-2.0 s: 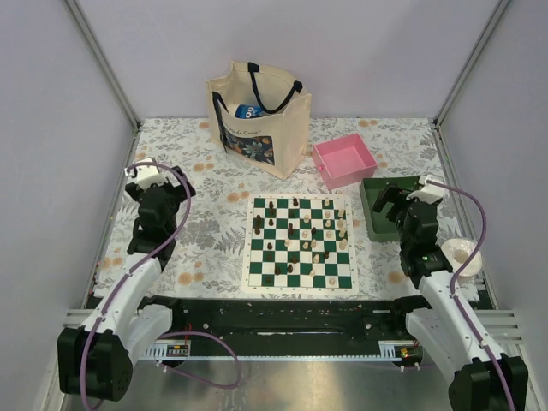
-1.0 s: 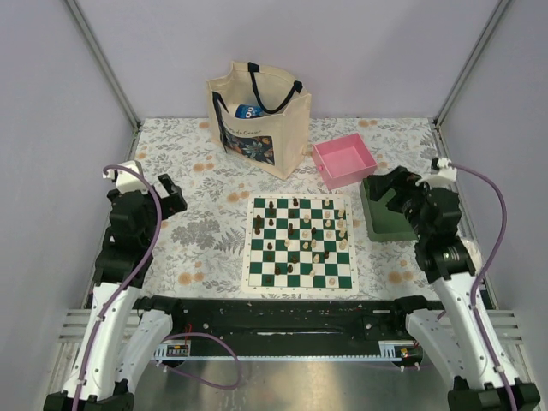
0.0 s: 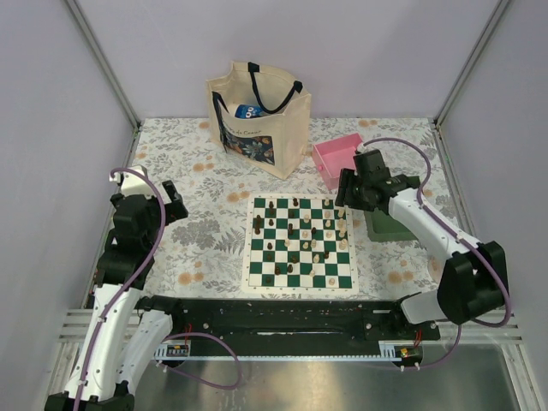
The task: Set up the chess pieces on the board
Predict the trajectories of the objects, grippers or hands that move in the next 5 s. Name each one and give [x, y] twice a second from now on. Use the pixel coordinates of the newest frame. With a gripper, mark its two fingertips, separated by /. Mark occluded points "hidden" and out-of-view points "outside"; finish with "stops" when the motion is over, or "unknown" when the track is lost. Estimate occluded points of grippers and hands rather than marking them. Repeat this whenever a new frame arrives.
robot's right gripper: [336, 203]/[354, 206] [336, 207]/[354, 210] [336, 207]/[349, 208] [335, 208]/[347, 209] [336, 209]/[346, 210] [338, 210]/[345, 210] [339, 209]/[344, 209] [347, 196]/[352, 196] [354, 231]/[359, 231] [349, 258]/[354, 258] [341, 262]/[346, 261]

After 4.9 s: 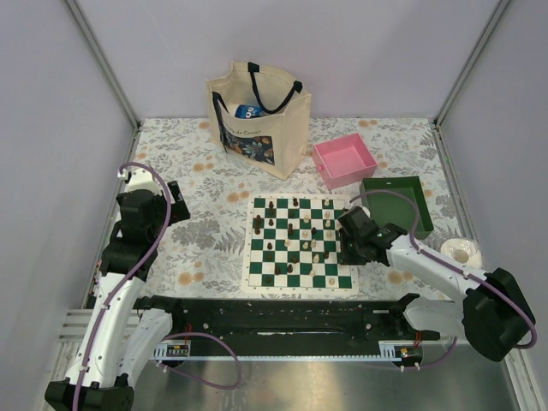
cream chess knight: [316, 259] [316, 259] [316, 259] [316, 259] hidden [316, 259] [316, 259] [316, 259] hidden hidden [339, 212]
robot's right gripper: [341, 261]/[346, 261] [342, 263]/[347, 263] [341, 265]/[349, 265] [337, 258]/[348, 258] [318, 258]/[329, 256] [311, 254]/[321, 253] [312, 256]/[321, 255] [315, 255]/[318, 255] [329, 224]/[332, 223] [336, 207]/[339, 207] [339, 209]/[342, 209]

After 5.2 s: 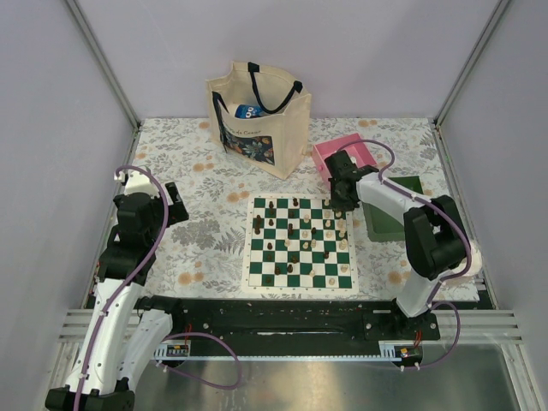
robot's right gripper: [339, 210]/[342, 210] [340, 210]/[343, 210] [337, 211]/[344, 211] [333, 199]/[344, 199] [312, 220]/[324, 219] [310, 233]/[321, 231] [310, 238]/[319, 237] [313, 241]/[317, 241] [321, 233]/[325, 232] [346, 245]/[350, 245] [344, 252]/[348, 252]

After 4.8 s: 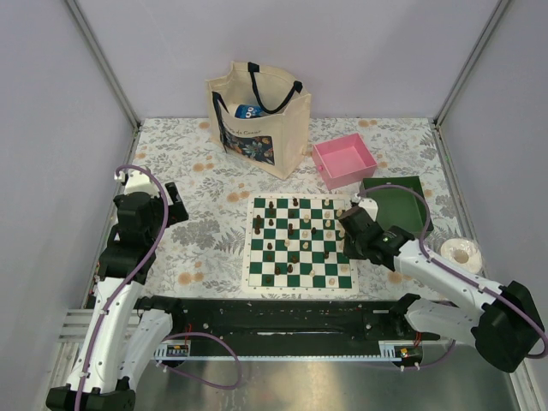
robot's right gripper: [346, 250]/[349, 250] [342, 253]/[346, 253] [343, 255]/[346, 255] [338, 251]/[347, 252] [308, 249]/[321, 248] [280, 254]/[291, 251] [285, 255]/[297, 251] [312, 264]/[323, 263] [330, 263]/[340, 263] [316, 237]/[326, 236] [303, 222]/[313, 221]

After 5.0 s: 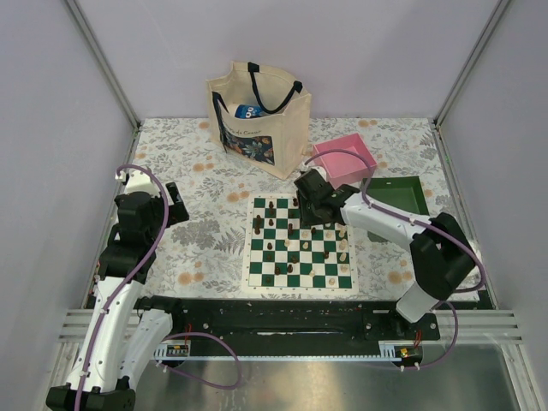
cream chess rook: hidden hidden [307, 218] [307, 218] [307, 218] hidden hidden hidden [339, 203] [339, 203] hidden
robot's right gripper: [303, 221]/[313, 220] [303, 218]/[314, 217] [301, 219]/[311, 217] [304, 216]/[311, 216] [304, 217]/[308, 217] [314, 196]/[318, 196] [343, 189]/[347, 190] [339, 199]/[343, 199] [337, 201]/[342, 202] [334, 200]/[343, 201] [331, 189]/[343, 191]

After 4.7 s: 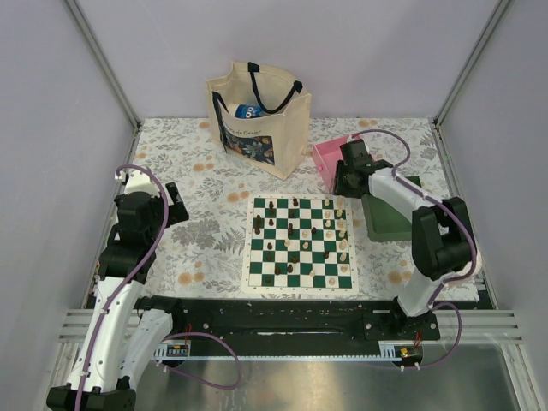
robot's right gripper: [336, 193]/[346, 195] [302, 220]/[314, 219] [283, 243]/[295, 241] [282, 243]/[292, 242] [284, 240]/[289, 240] [287, 237]/[291, 236] [332, 259]/[336, 259] [344, 273]/[348, 274] stops

